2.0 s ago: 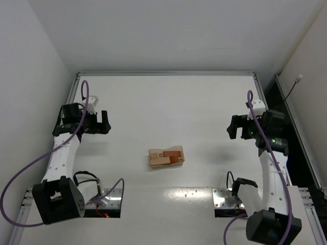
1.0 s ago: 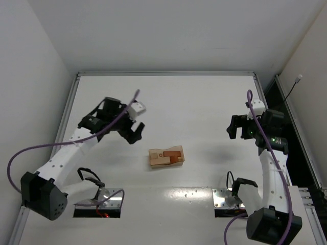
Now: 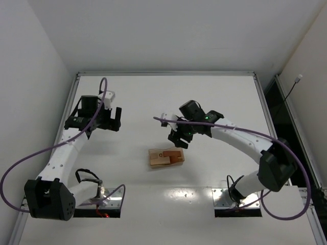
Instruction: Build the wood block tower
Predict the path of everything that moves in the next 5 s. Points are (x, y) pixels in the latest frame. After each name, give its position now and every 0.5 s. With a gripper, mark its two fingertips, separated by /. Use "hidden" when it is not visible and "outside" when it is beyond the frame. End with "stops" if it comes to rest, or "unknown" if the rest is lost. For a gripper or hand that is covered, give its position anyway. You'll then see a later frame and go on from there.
translucent amber plastic box: (167, 157) (167, 157) (167, 157) (167, 153) (168, 126) (173, 107) (168, 124) (165, 134) (165, 135) (166, 132) (167, 126)
long reddish-brown wood block: (172, 154) (172, 154) (172, 154) (172, 154) hidden hidden hidden hidden hidden hidden (149, 165)
long light wood block: (160, 161) (160, 161) (161, 161) (161, 160) hidden (168, 100) (161, 123) hidden hidden hidden (155, 160)
reddish-brown wood arch block: (174, 159) (174, 159) (174, 159) (174, 159) hidden (175, 106) hidden hidden hidden hidden hidden
small lettered wood cube: (160, 155) (160, 155) (160, 155) (160, 155) hidden (168, 105) (162, 120) (157, 129) (156, 133) (155, 136) (146, 142)
small light wood cube: (154, 156) (154, 156) (154, 156) (154, 156) hidden hidden (154, 125) (152, 142) (150, 153) (149, 149) (148, 150)
small light wood cube: (180, 159) (180, 159) (180, 159) (180, 159) hidden hidden hidden (154, 141) hidden hidden (155, 142)
robot's left gripper: (105, 120)/(121, 125) (103, 122)/(119, 125) (104, 122)/(120, 125) (104, 122)/(120, 125) (94, 122)/(110, 121) (87, 123)/(104, 119) stops
robot's right gripper: (176, 146)/(178, 135) (175, 145)/(176, 138) (174, 150)/(173, 143) (174, 148)/(174, 147) (180, 130)/(180, 130) (181, 109)/(181, 109) (173, 119)/(173, 119) (172, 136)/(172, 136) (172, 131)/(172, 131) (171, 132)/(171, 132) (172, 124)/(172, 124)

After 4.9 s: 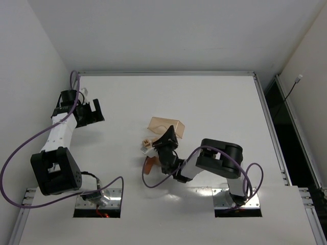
translucent amber plastic box: (167, 128) (167, 113) (164, 106) (206, 94) (239, 90) (244, 94) (244, 95) hidden (244, 95) stops
robot's left gripper: (88, 124)/(104, 119) (89, 124)/(105, 119) (90, 123)/(106, 119) (93, 123)/(108, 119) (95, 123)/(110, 120) (97, 123)/(111, 120) (97, 123)/(111, 119) (95, 120)/(111, 118) (104, 119)/(120, 123) (96, 119)/(114, 122) (94, 120)/(112, 122)
robot's right gripper: (171, 126)/(171, 126) (175, 114)/(175, 114) (177, 105)/(177, 105) (214, 95)/(214, 95) (250, 96)/(250, 96) (248, 99)/(255, 98) (245, 94)/(259, 92) (201, 110)/(214, 98) (174, 155)/(177, 143) (156, 173)/(156, 162) (154, 169)/(155, 162)

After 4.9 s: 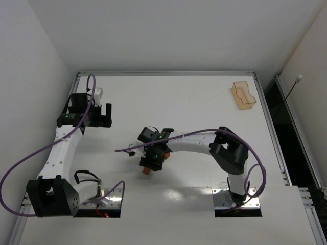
long light wood block: hidden (155, 160) hidden hidden hidden hidden (165, 126) (179, 127) (175, 129) (171, 128) (168, 128)
robot's right gripper: (154, 170)/(155, 162) (153, 166)/(154, 160) (154, 162)/(156, 153) (158, 160)/(160, 153) (158, 158)/(158, 156) (157, 129)/(159, 125) (167, 129)/(168, 127) (178, 131)/(181, 131) (173, 133)/(176, 132) (169, 132)/(172, 132) (162, 132)/(171, 132)

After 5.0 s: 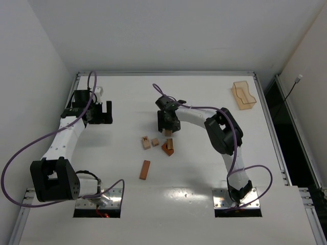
long reddish-brown wood block: (145, 170) (145, 170) (145, 170) (145, 170) (145, 170) (145, 170) (145, 170) (154, 148) (157, 113) (152, 114) (153, 126)
robot's left gripper: (95, 120)/(112, 120) (97, 121)/(114, 122) (119, 129)/(135, 134) (137, 153)/(149, 160) (144, 169)/(156, 174) (144, 165)/(154, 169) (141, 165)/(151, 169) (149, 164)/(153, 165) (157, 104)/(161, 105) (150, 112)/(153, 112) (153, 126)/(156, 126)
robot's right gripper: (162, 132)/(171, 132) (161, 128)/(177, 125) (198, 103)/(215, 98) (210, 109)/(227, 107) (216, 108)/(232, 107) (215, 111)/(231, 111) (213, 113)/(229, 112) (212, 113)/(228, 113) (211, 114)/(226, 114) (209, 114)/(224, 113) (208, 115)/(223, 115)

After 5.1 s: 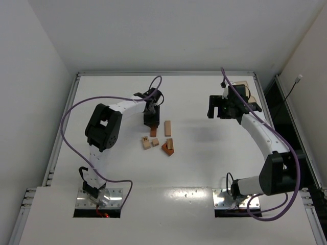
long reddish-brown wood block: (153, 129) (159, 131) (160, 129) stops
robot's left gripper: (154, 127)/(158, 127) (159, 129)/(163, 129) (160, 125)/(164, 124) (160, 125)/(163, 124) (158, 125)/(163, 125) (156, 126)/(162, 126) (154, 121)/(159, 121) (150, 130)/(150, 130) (150, 128)/(150, 128) (151, 128)/(152, 127) (153, 129)/(156, 129)
robot's right gripper: (208, 115)/(223, 115) (207, 115)/(222, 115) (206, 115)/(221, 115) (206, 115)/(220, 115) (206, 116)/(220, 116) (206, 115)/(220, 116) (205, 115)/(219, 115) (198, 122)/(205, 122) (193, 125)/(196, 124) stops

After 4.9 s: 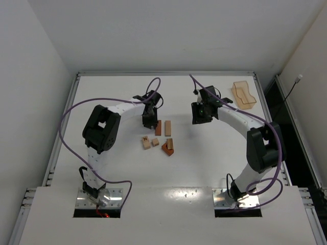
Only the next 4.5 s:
robot's left gripper: (153, 129)/(155, 129) (155, 129)/(157, 129) (157, 128)/(159, 128) (153, 130)/(155, 130) (129, 118)/(144, 119) (119, 126)/(133, 129) (135, 132)/(144, 145) (145, 134)/(150, 147) stops
robot's right gripper: (193, 123)/(197, 123) (193, 123)/(197, 123) (193, 123)/(197, 123) (193, 122)/(197, 122) (181, 128)/(191, 121) (159, 141)/(164, 127) (187, 125)/(196, 113) (194, 122)/(204, 112) stops

